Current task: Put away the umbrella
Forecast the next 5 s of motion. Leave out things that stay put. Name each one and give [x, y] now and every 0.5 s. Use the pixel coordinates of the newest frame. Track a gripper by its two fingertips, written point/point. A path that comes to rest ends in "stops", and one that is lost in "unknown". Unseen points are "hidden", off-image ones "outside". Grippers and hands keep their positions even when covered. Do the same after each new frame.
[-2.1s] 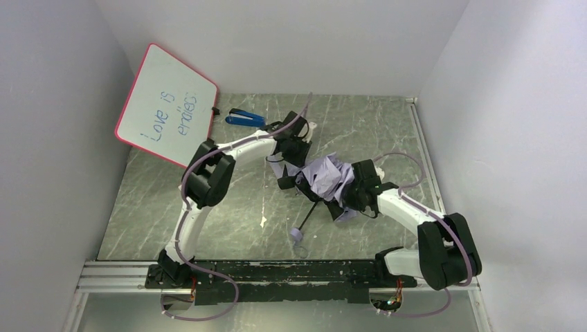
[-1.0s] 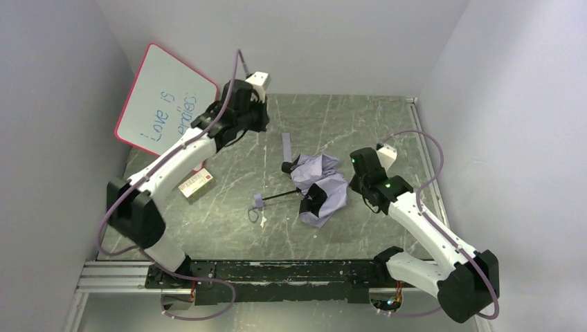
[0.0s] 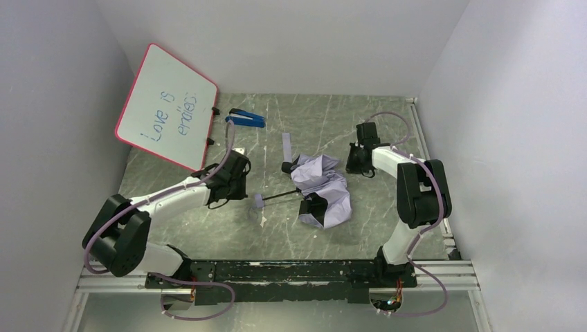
lavender folding umbrella: [317, 187] [314, 190] [305, 197] [304, 200] [305, 199] [303, 199] [298, 197] [297, 191] [297, 185] stops
robot's left gripper: [244, 194]/[244, 194] [253, 202]/[253, 202] [278, 193]/[278, 193] [286, 184]/[286, 184] [256, 169]/[263, 169] [261, 189]/[268, 190] [280, 188]/[285, 189] [285, 159]/[290, 160] [260, 148]/[269, 149] [251, 158]/[261, 159] [248, 159]/[258, 161]
robot's right gripper: [348, 171]/[348, 171] [344, 172]/[344, 172] [315, 183]/[315, 183] [325, 186]/[326, 186] [336, 183]/[345, 185] [334, 195]/[341, 196] [326, 203]/[330, 204] [315, 203]/[320, 204] [321, 175]/[344, 178] [300, 170]/[323, 164] [290, 165]/[313, 157]

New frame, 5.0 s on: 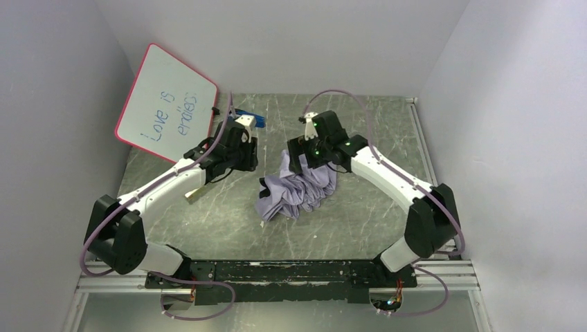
lavender folding umbrella: [297, 185] [297, 190] [297, 192] [296, 191] [297, 180] [300, 138] [304, 130] [303, 138] stops
robot's left gripper: [247, 160]/[257, 162] [245, 163]/[255, 164] [246, 163]/[256, 165] [244, 163]/[254, 164] [243, 162]/[253, 163] [242, 149]/[252, 152] [252, 151]/[261, 158] [267, 141]/[277, 162] [283, 124]/[286, 153] [300, 136]/[297, 157] [299, 156]/[299, 157]
robot's right gripper: [290, 168]/[312, 160] [291, 194]/[312, 183] [293, 199]/[313, 188] [299, 194]/[307, 191] [304, 190]/[308, 189] [307, 138]/[312, 137] [315, 132]/[319, 132] [316, 140]/[319, 138] [316, 147]/[317, 144] stops

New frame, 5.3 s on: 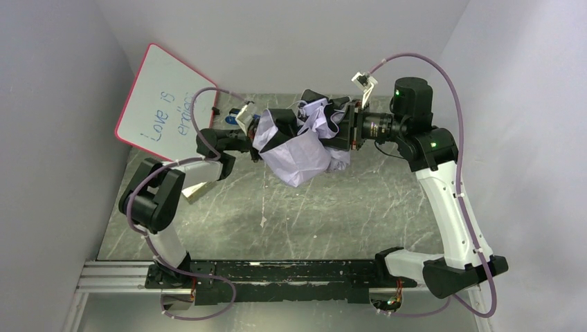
lavender folding umbrella: [304, 138] [311, 126] [315, 127] [321, 131] [325, 133] [329, 137] [311, 149] [296, 162] [282, 189] [288, 186] [291, 187]
robot's left gripper: [293, 155]/[293, 155] [284, 159]/[284, 159] [275, 194]/[275, 194] [267, 195]/[267, 196] [272, 194]/[272, 194] [260, 184]/[260, 184] [259, 190]/[260, 193] [231, 156]/[235, 159] [218, 122]/[222, 124] [228, 125]/[232, 128] [240, 141]/[244, 144]
robot's right gripper: [318, 140]/[321, 138] [328, 126]/[332, 124] [330, 125]/[336, 124] [335, 128]/[341, 127] [340, 129]/[347, 129] [344, 123]/[350, 123] [316, 143]/[321, 142] [307, 139]/[310, 138] [291, 179]/[291, 177] [294, 184]/[297, 186] [298, 176]/[302, 175]

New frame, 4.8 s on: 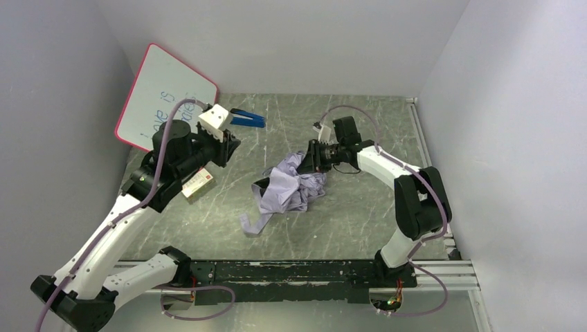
lavender folding umbrella: [292, 184] [291, 192] [290, 200] [289, 205] [289, 205] [288, 205] [288, 202] [293, 195] [301, 189] [303, 169] [286, 173]
robot's left gripper: [236, 138]/[240, 141] [242, 141]/[247, 145] [236, 144]/[250, 155] [232, 140]/[247, 151] [224, 137]/[242, 148] [222, 138]/[240, 149] [222, 141]/[240, 151] [223, 142]/[241, 152] [226, 143]/[243, 154] [235, 150]/[250, 162] [238, 153]/[252, 165]
robot's right gripper: [297, 173]/[300, 173] [289, 195]/[293, 191] [290, 200]/[294, 190] [288, 197]/[300, 173] [282, 212]/[294, 187] [284, 216]/[294, 191] [286, 211]/[297, 189] [292, 201]/[298, 190] [293, 195]/[300, 187] [305, 168]/[312, 165] [309, 130]/[310, 130]

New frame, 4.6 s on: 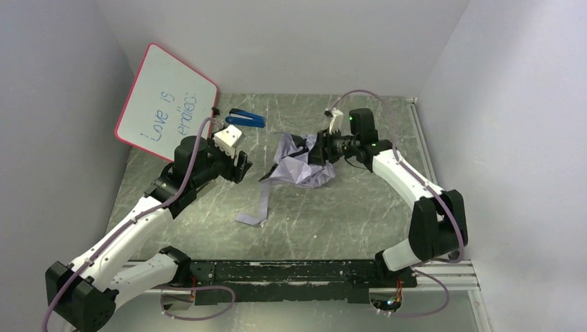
lavender folding umbrella: [304, 162] [280, 177] [279, 181] [280, 178] [280, 179] [282, 178] [289, 175] [306, 159] [320, 122] [326, 91] [329, 81]
robot's left gripper: [236, 151]/[251, 163] [238, 152]/[252, 165] [238, 152]/[252, 164] [228, 147]/[245, 158] [226, 146]/[243, 157] [225, 146]/[242, 158] [226, 147]/[243, 158] [231, 149]/[247, 161] [241, 154]/[255, 167] [242, 147]/[261, 165] [259, 126]/[278, 146]
robot's right gripper: [304, 159]/[311, 156] [312, 127]/[312, 127] [283, 167]/[300, 156] [276, 171]/[297, 155] [275, 193]/[293, 176] [278, 190]/[295, 176] [288, 181]/[293, 178] [309, 169]/[316, 168] [313, 125]/[319, 123] [323, 94]/[329, 91] [329, 86]/[335, 82]

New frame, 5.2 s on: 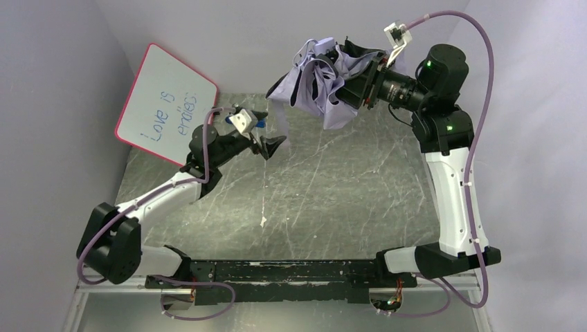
lavender folding umbrella: [329, 81] [328, 83] [330, 84] [331, 93] [329, 118] [324, 160] [312, 162] [288, 171] [280, 185] stops
robot's left gripper: [269, 115]/[286, 137] [285, 113]/[292, 125] [281, 150]/[281, 150] [273, 188]/[273, 188] [267, 196]/[267, 196] [268, 205]/[268, 205] [268, 192]/[268, 192] [266, 218]/[266, 218] [259, 231]/[259, 231] [256, 244]/[256, 244] [256, 243]/[256, 243]
robot's right gripper: [329, 88]/[334, 84] [330, 90]/[335, 86] [333, 89]/[338, 86] [336, 93]/[343, 90] [350, 100]/[358, 96] [350, 102]/[351, 102] [326, 90]/[326, 90] [313, 132]/[314, 132] [287, 175]/[290, 171] [280, 167]/[296, 151] [261, 181]/[277, 161]

